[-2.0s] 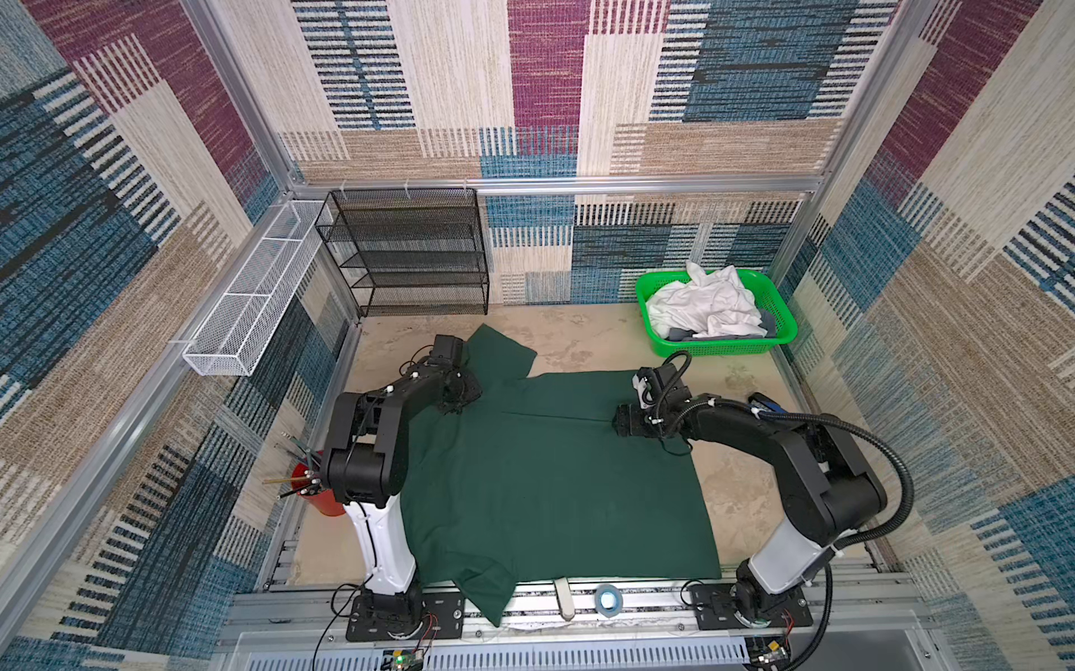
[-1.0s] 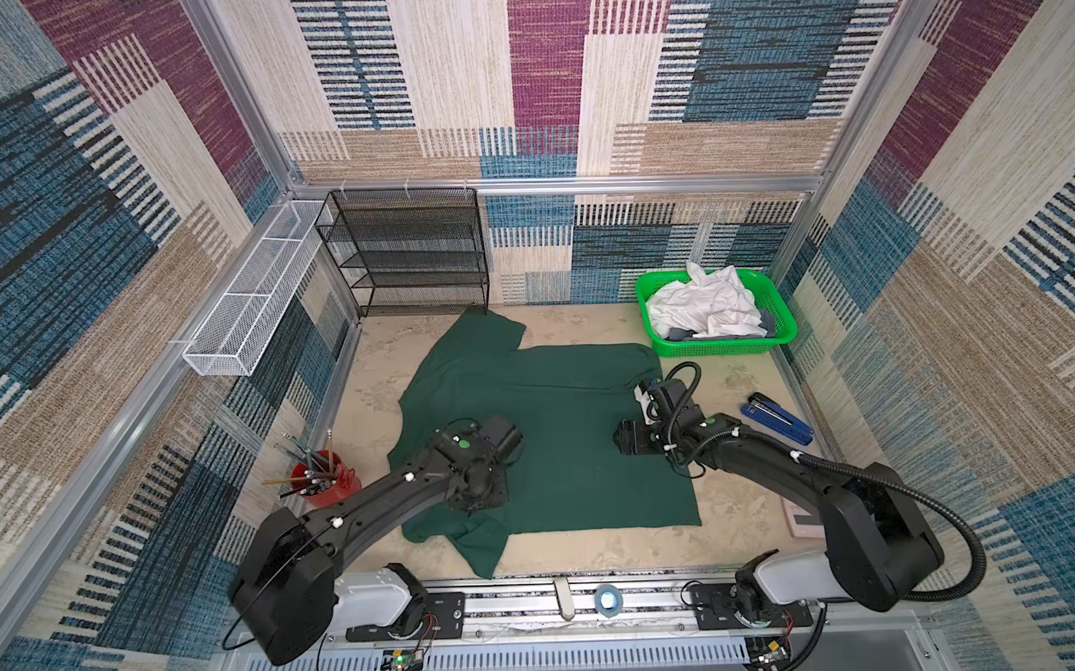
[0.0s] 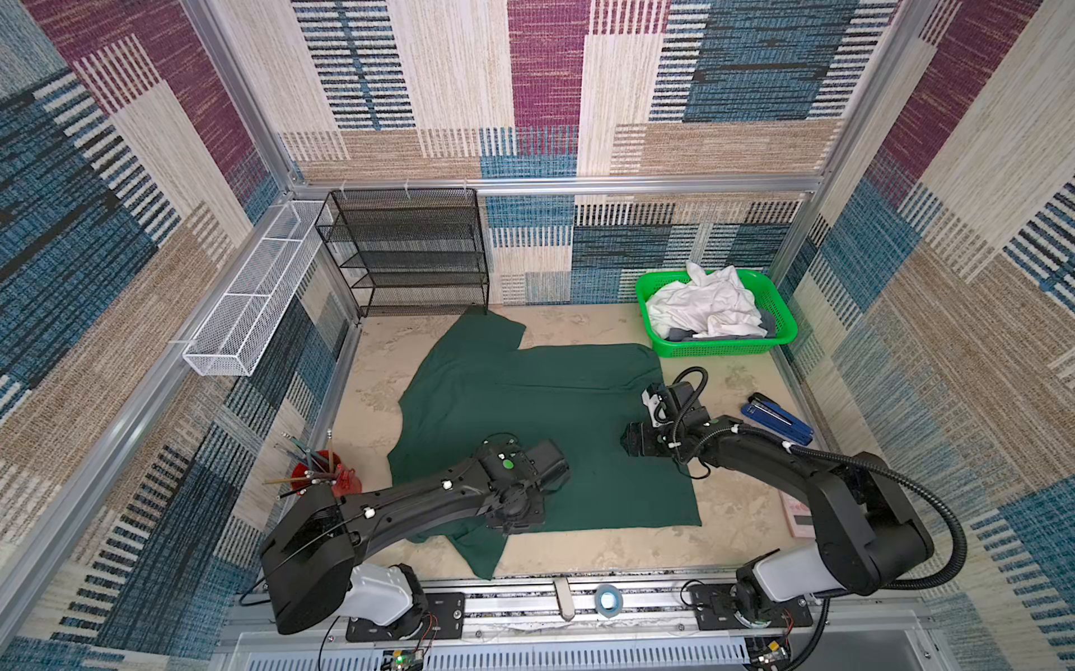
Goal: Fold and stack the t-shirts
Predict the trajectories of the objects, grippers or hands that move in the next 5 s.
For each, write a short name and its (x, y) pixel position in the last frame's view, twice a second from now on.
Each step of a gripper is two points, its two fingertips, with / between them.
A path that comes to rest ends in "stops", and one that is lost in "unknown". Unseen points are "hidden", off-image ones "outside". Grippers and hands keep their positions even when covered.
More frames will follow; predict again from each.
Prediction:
dark green t-shirt: (534, 441) (534, 439) (534, 420) (537, 416) (537, 410) (537, 409) (537, 409) (536, 418) (534, 429) stops
left gripper: (501, 532)/(514, 532) (467, 556)/(480, 557) (478, 509)/(486, 509) (506, 497)/(512, 497) (500, 444)/(508, 444) (504, 488)/(514, 488) (514, 498)/(522, 498) (487, 514)/(495, 513) (450, 537)/(459, 533) (465, 477)/(477, 473) (460, 495)/(472, 493)
right gripper: (623, 434)/(625, 448) (623, 429)/(624, 442) (617, 399)/(619, 411) (618, 394)/(620, 406) (621, 401)/(623, 413) (621, 403)/(623, 414) (621, 404)/(623, 416) (626, 407)/(628, 419) (632, 411)/(633, 423) stops

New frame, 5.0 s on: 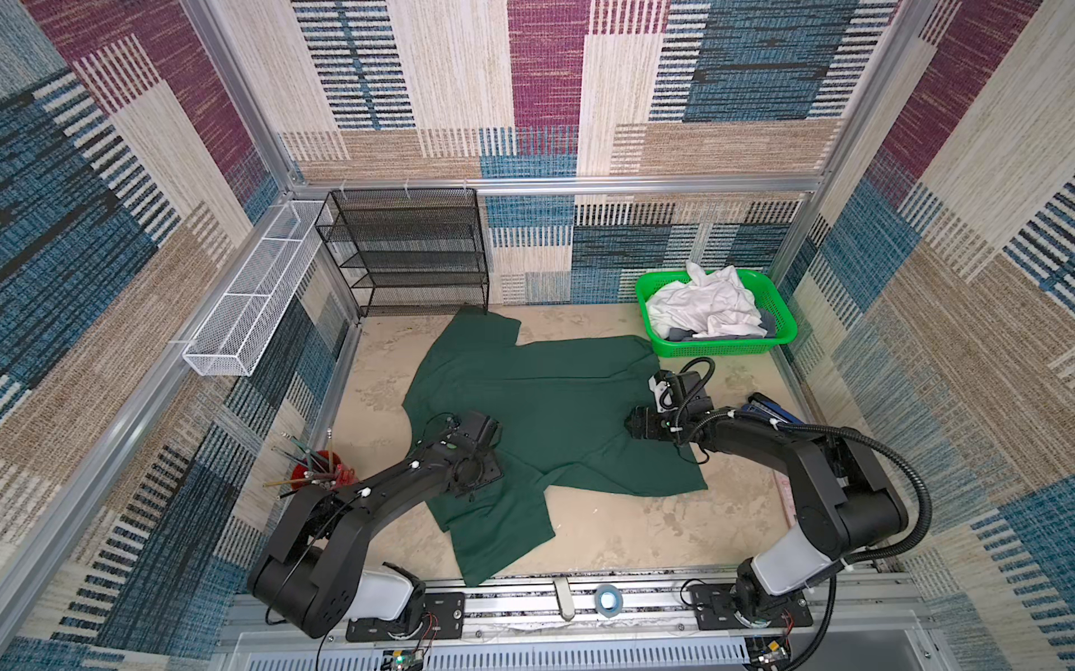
dark green t-shirt: (534, 433) (534, 456) (534, 460) (537, 475) stops
left gripper: (460, 495)/(472, 493) (438, 528)/(450, 525) (459, 431)/(470, 428) (449, 466)/(461, 463) (444, 436)/(456, 432) (435, 376)/(448, 369) (428, 369)/(443, 361) (422, 376)/(433, 369) (418, 377)/(429, 371) (415, 378)/(424, 372) (412, 379)/(420, 374)
right gripper: (627, 418)/(628, 429) (640, 441)/(642, 453) (610, 396)/(611, 408) (607, 428)/(609, 440) (615, 398)/(617, 411) (618, 359)/(620, 372) stops

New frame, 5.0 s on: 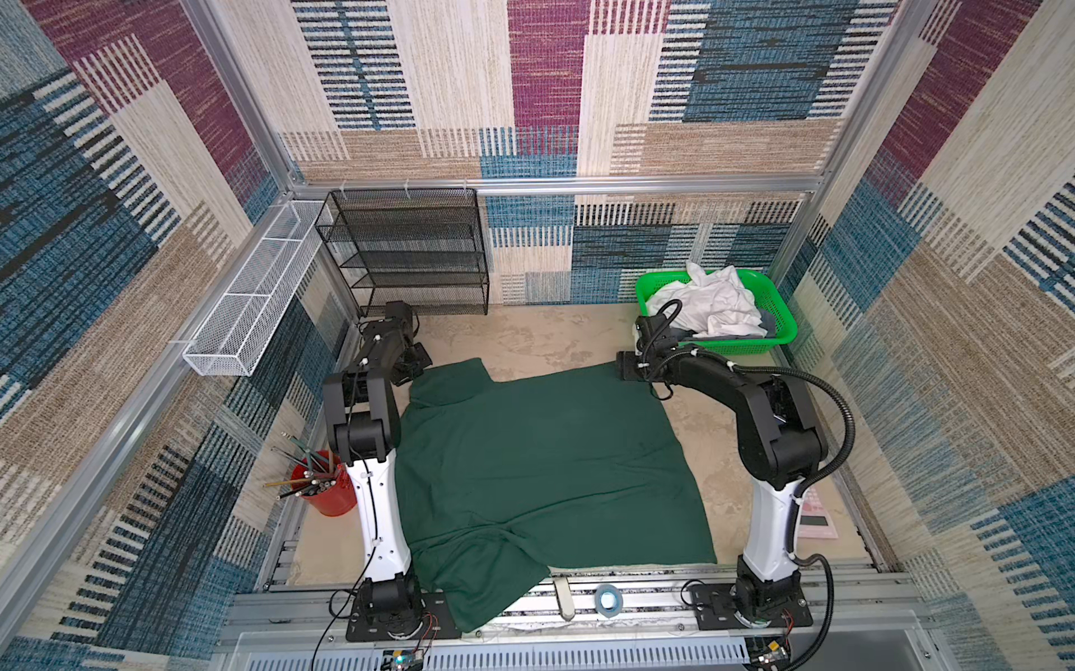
dark green t-shirt: (536, 481) (535, 481) (535, 480) (534, 479) (535, 477) (536, 476) (535, 468) (529, 454) (531, 469) (535, 479) (536, 482)
left gripper: (412, 379)/(420, 374) (405, 380)/(412, 376) (398, 382)/(404, 378) (393, 382)/(398, 378) (395, 377)/(400, 374) (396, 373)/(401, 369) (395, 347)/(400, 343) (396, 343)/(401, 340) (398, 398)/(403, 393) (399, 443)/(404, 438) (406, 486)/(415, 475)
right gripper: (618, 362)/(618, 369) (615, 359)/(615, 365) (611, 355)/(611, 361) (609, 351)/(609, 356) (611, 345)/(611, 350) (614, 339)/(614, 345) (626, 331)/(626, 336) (637, 329)/(637, 334) (648, 357)/(648, 362) (657, 377)/(657, 384) (667, 389)/(666, 399)

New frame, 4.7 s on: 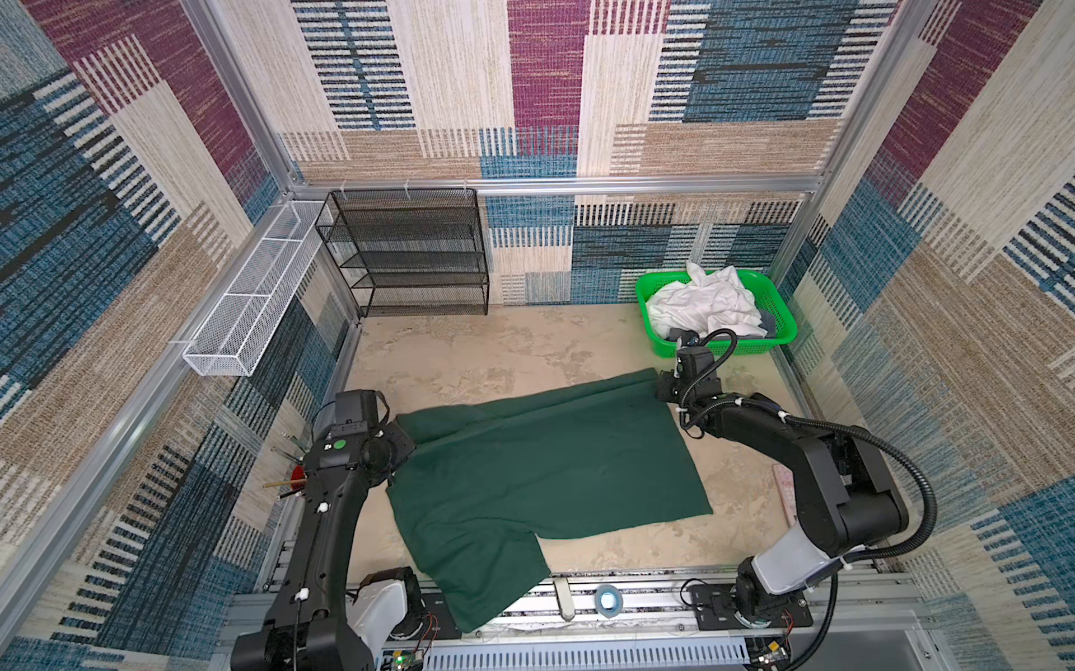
left gripper: (400, 460)/(405, 455) (410, 503)/(422, 488) (442, 462)/(456, 455) (456, 450)/(469, 446) (462, 462)/(476, 459) (467, 481)/(482, 476) (451, 484)/(473, 475) (414, 443)/(428, 433) (402, 428)/(416, 418) (400, 434)/(410, 426) (399, 435)/(406, 428)
right gripper: (660, 384)/(660, 391) (671, 393)/(670, 405) (628, 400)/(629, 413) (615, 405)/(617, 418) (615, 406)/(616, 419) (615, 406)/(616, 419) (615, 406)/(616, 419) (611, 398)/(613, 411) (604, 386)/(605, 397) (605, 383)/(607, 392) (612, 380)/(613, 387)

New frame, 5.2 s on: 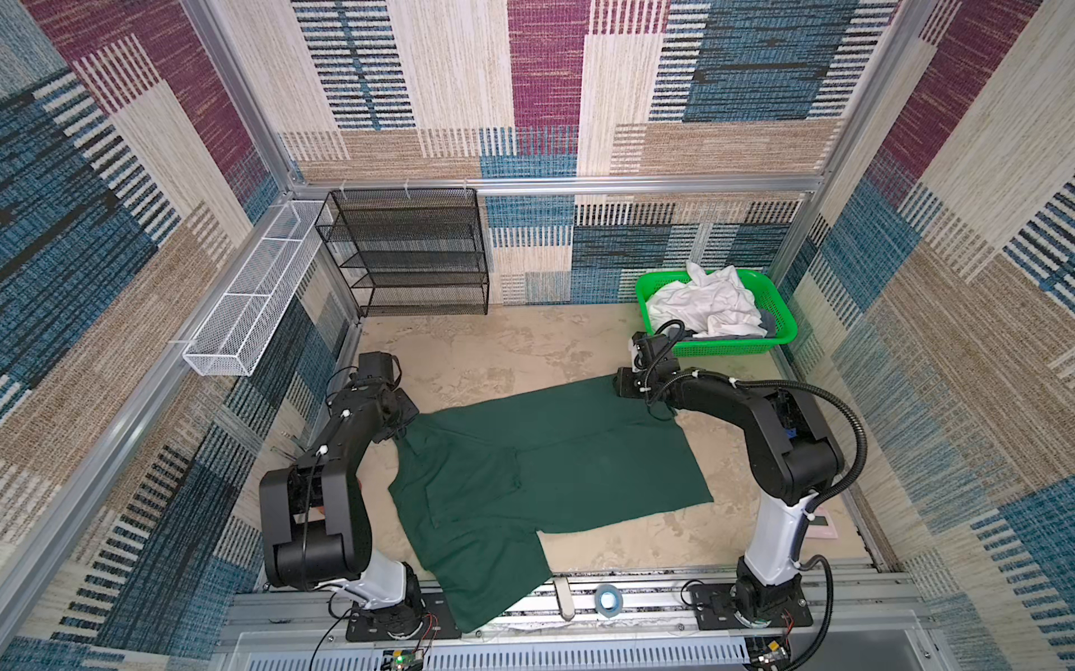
dark green t-shirt: (537, 480) (535, 474) (522, 449) (522, 449) (522, 448) (521, 437) (519, 427) stops
left gripper: (400, 433)/(406, 426) (412, 431)/(418, 426) (417, 407)/(424, 402) (425, 443)/(434, 439) (433, 480)/(445, 476) (434, 489)/(447, 486) (435, 498)/(448, 495) (433, 547)/(449, 544) (432, 564)/(446, 561) (430, 564)/(440, 562) (428, 562)/(436, 560)
right gripper: (615, 379)/(615, 386) (601, 373)/(603, 380) (603, 364)/(603, 373) (621, 397)/(621, 407) (638, 429)/(638, 441) (647, 432)/(647, 444) (657, 436)/(657, 447) (659, 441)/(659, 453) (658, 441)/(658, 453) (670, 444)/(668, 455) (676, 447)/(675, 455)

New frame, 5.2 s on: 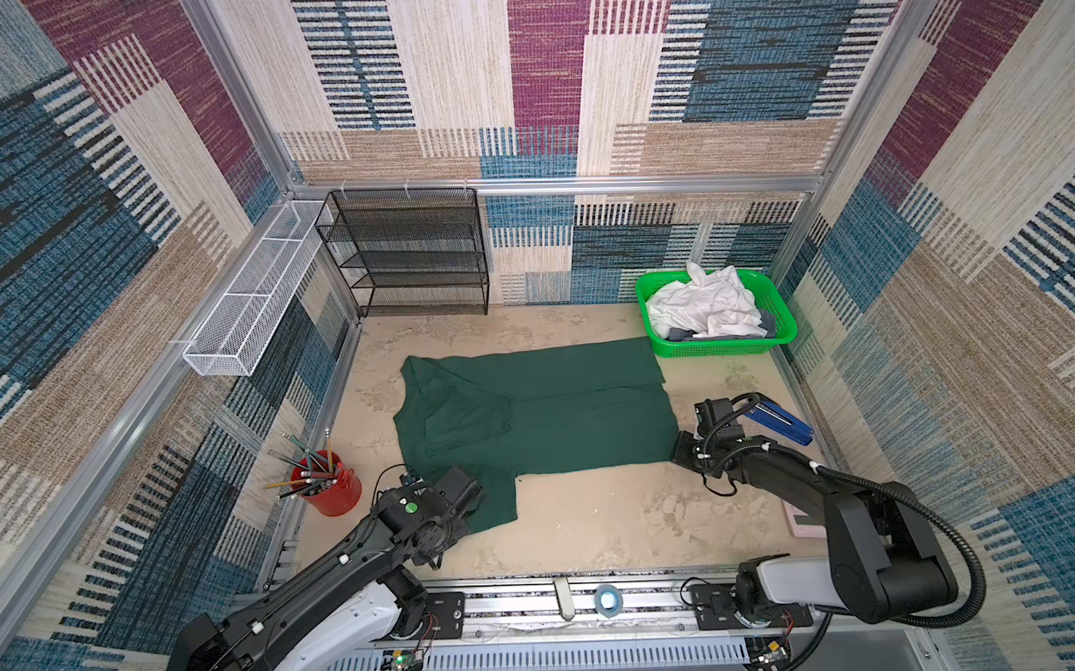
dark green t-shirt: (521, 424) (525, 428) (527, 430) (530, 428) (541, 417) stops
left gripper: (428, 562)/(435, 560) (423, 543)/(430, 539) (423, 518)/(430, 513) (425, 480)/(431, 475) (424, 419)/(431, 414) (428, 404)/(437, 398) (428, 393)/(445, 382) (448, 418)/(464, 411) (467, 443)/(482, 440) stops
right gripper: (675, 448)/(675, 455) (687, 444)/(686, 449) (686, 437)/(685, 442) (681, 425)/(679, 430) (675, 398)/(674, 404) (669, 391)/(668, 399) (669, 376)/(667, 389) (656, 390)/(655, 403) (643, 404)/(643, 418) stops

